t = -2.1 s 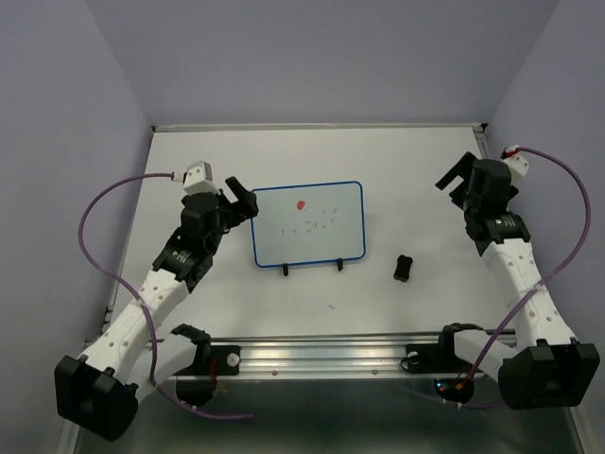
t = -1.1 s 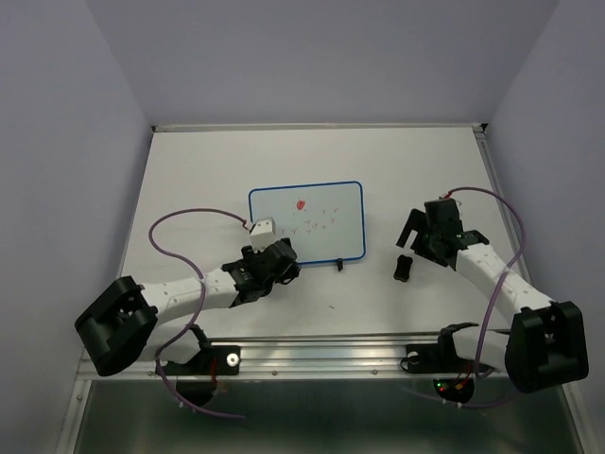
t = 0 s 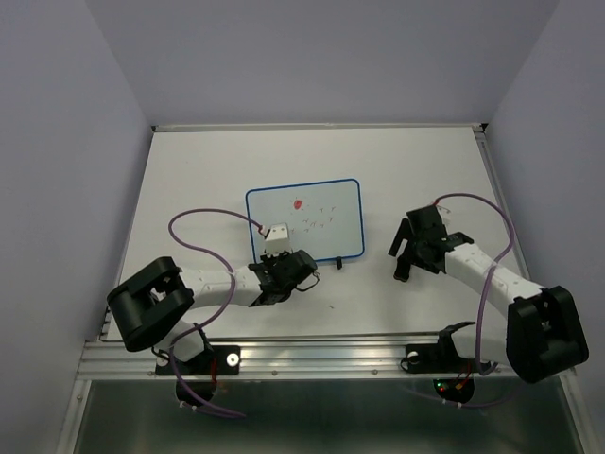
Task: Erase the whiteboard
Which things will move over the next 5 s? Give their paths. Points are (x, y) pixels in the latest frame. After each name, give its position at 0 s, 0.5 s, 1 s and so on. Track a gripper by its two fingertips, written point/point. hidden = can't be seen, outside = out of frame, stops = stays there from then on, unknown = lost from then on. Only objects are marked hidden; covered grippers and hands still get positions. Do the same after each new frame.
small black eraser: (404, 268) (404, 268) (404, 268) (379, 221) (330, 213) (319, 222) (328, 217) (334, 215) (329, 220) (339, 212) (345, 208)
robot's right gripper: (393, 252)/(420, 263) (392, 258)/(412, 265) (399, 266)/(406, 268) (374, 221)/(381, 220) (329, 212)/(335, 209) (314, 221)/(320, 218) (329, 208)/(335, 205) (337, 206)/(344, 203) (316, 224)/(322, 219) (331, 210)/(338, 206) (336, 198)/(342, 195)

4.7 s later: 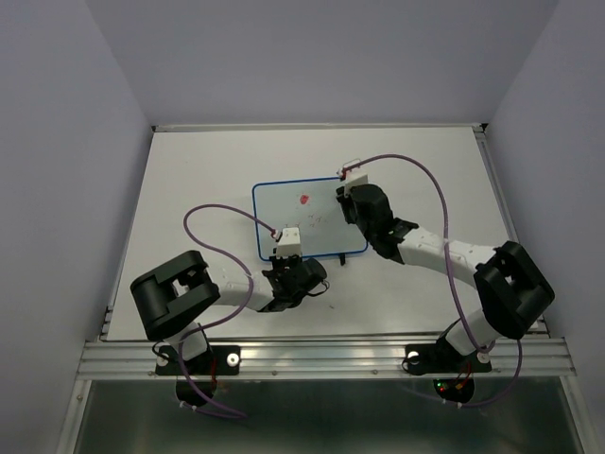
small black eraser: (345, 207) (345, 208) (345, 208) (344, 211) (325, 228) (311, 211) (305, 204) (301, 218) (308, 210) (310, 203) (297, 215)
robot's right gripper: (344, 198)/(350, 195) (317, 210)/(322, 205) (302, 223)/(307, 219) (346, 202)/(352, 199) (316, 225)/(322, 221) (307, 209)/(313, 204) (301, 190)/(307, 185) (294, 221)/(299, 216) (305, 210)/(311, 206) (317, 188)/(324, 185) (289, 223)/(294, 218)

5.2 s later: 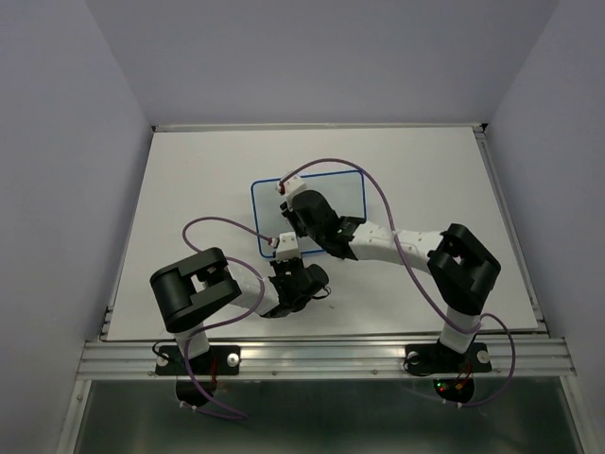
small black eraser: (292, 219) (308, 195) (291, 211) (308, 192) (290, 206) (292, 216) (313, 209) (331, 200) (336, 198) (334, 196) (330, 197)
robot's left gripper: (287, 258)/(292, 257) (287, 258)/(292, 257) (287, 257)/(292, 256) (287, 257)/(293, 256) (287, 257)/(292, 256) (287, 257)/(292, 256) (287, 257)/(292, 256) (287, 257)/(292, 256) (281, 258)/(307, 251) (265, 265)/(296, 258) (233, 207)/(262, 199)
robot's right gripper: (293, 215)/(299, 211) (310, 184)/(317, 181) (283, 217)/(289, 213) (302, 193)/(308, 190) (293, 195)/(299, 191) (287, 225)/(293, 221) (311, 205)/(317, 202) (330, 196)/(337, 194) (334, 192)/(341, 190) (333, 190)/(340, 188) (329, 192)/(336, 190)

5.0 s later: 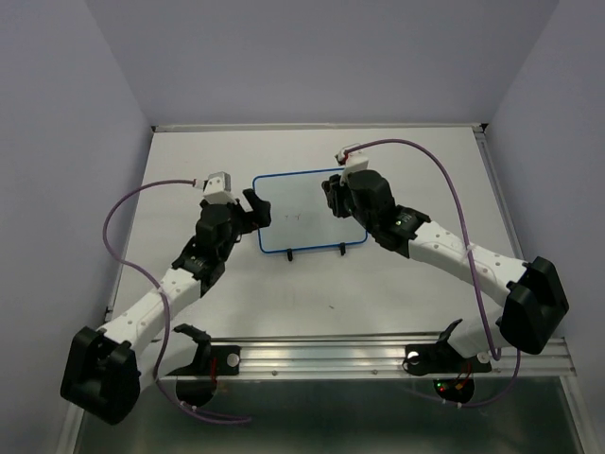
small black eraser: (330, 197) (327, 202) (325, 204) (324, 207) (318, 210) (312, 210) (301, 221) (289, 235) (296, 226) (327, 193) (316, 201)
robot's left gripper: (238, 208)/(267, 202) (242, 196)/(264, 207) (250, 201)/(261, 213) (255, 196)/(262, 205) (258, 196)/(261, 201) stops
robot's right gripper: (329, 193)/(336, 190) (325, 200)/(332, 197) (324, 202)/(330, 199) (323, 205)/(329, 201) (317, 210)/(323, 206) (311, 206)/(316, 201) (297, 216)/(301, 210) (284, 233)/(287, 227) (291, 218)/(297, 214) (329, 182)/(336, 179) (311, 192)/(317, 188)

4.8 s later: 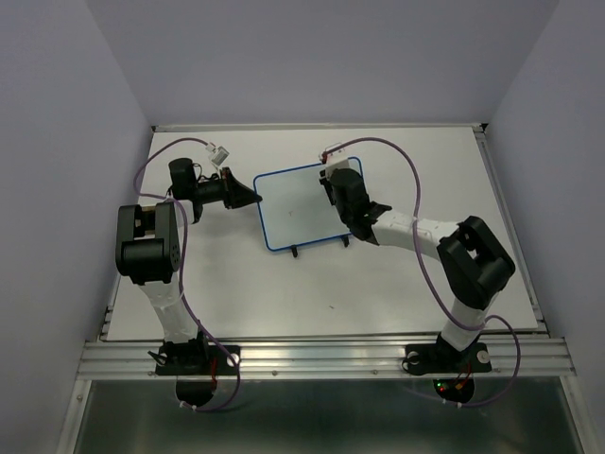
small black eraser: (329, 191) (301, 212) (280, 226) (303, 206) (342, 181) (304, 202) (283, 208) (344, 179) (379, 176) (389, 191) (392, 214)
robot's left gripper: (261, 197)/(262, 198) (261, 197)/(262, 198) (261, 196)/(262, 197) (261, 196)/(262, 197) (261, 196)/(262, 197) (261, 197)/(262, 198) (261, 197)/(262, 198) (261, 197)/(262, 197) (261, 196)/(262, 197) (257, 191)/(265, 201) (222, 176)/(245, 180)
robot's right gripper: (329, 181)/(336, 178) (287, 215)/(292, 211) (277, 223)/(283, 218) (302, 197)/(309, 194) (348, 174)/(355, 173) (309, 186)/(316, 184) (276, 206)/(281, 202) (345, 168)/(352, 167) (387, 173)/(394, 173) (388, 187)/(395, 188) (392, 212)/(401, 214)

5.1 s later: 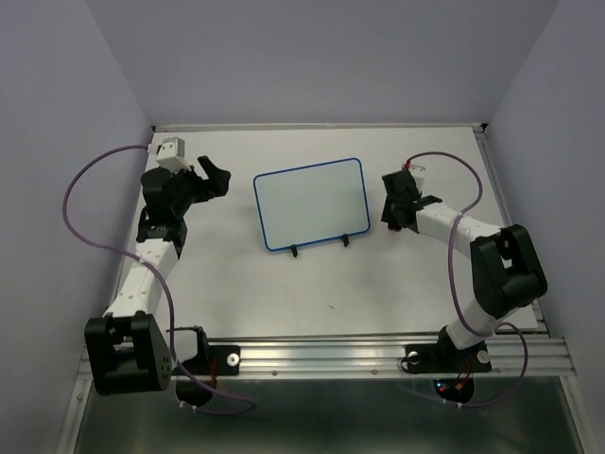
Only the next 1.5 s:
small black eraser: (393, 219) (404, 220) (406, 230) (407, 236)
robot's left gripper: (202, 178)/(229, 173) (160, 205)/(185, 183) (158, 211)/(183, 187) (159, 211)/(183, 188)
robot's right gripper: (389, 215)/(402, 218) (384, 209)/(413, 217) (384, 212)/(414, 220) (388, 228)/(416, 237)

